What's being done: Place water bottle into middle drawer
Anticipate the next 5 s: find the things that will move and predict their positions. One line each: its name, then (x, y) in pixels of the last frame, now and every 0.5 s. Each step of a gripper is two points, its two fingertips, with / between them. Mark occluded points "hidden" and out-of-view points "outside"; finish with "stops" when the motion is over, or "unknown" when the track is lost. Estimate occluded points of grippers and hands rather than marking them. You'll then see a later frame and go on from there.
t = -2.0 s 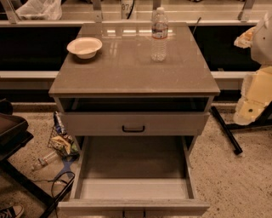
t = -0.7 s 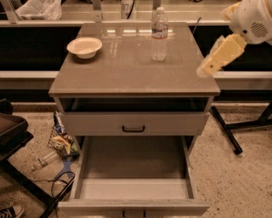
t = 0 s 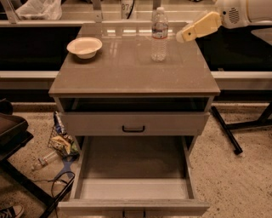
clear plastic water bottle: (159, 35) (159, 35) (159, 35) (159, 35) (159, 35) (155, 35) (150, 35) (148, 36) (146, 37) (148, 32) (155, 19)
robot gripper with yellow fingers: (178, 38)/(209, 2) (175, 38)/(205, 3) (167, 38)/(197, 8) (157, 39)/(185, 15) (148, 40)/(174, 22) (145, 38)/(161, 25) (142, 36)/(148, 28) (139, 37)/(145, 29) (138, 37)/(144, 30) (140, 31)/(146, 24) (146, 16)/(152, 9)

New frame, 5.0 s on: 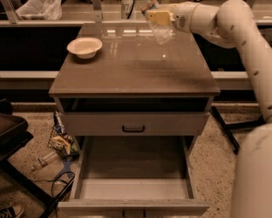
clear plastic water bottle: (155, 19) (169, 29) (186, 70) (195, 101) (187, 110) (166, 138) (153, 148) (152, 150) (145, 161) (138, 170) (134, 174)
robot gripper with yellow fingers: (146, 16)/(152, 9) (161, 26)/(167, 18) (176, 69)/(182, 60) (184, 100)/(190, 90) (176, 110)/(182, 100) (155, 138)/(161, 128) (143, 148)/(149, 138) (141, 150)/(147, 140) (135, 162)/(141, 151) (130, 172)/(135, 162) (126, 177)/(132, 166)

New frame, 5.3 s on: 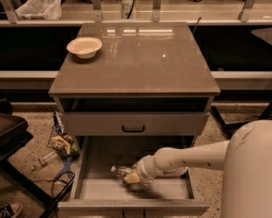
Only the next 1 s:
robot gripper with yellow fingers: (124, 180)/(130, 169) (123, 180)/(130, 167) (122, 181)/(134, 161)

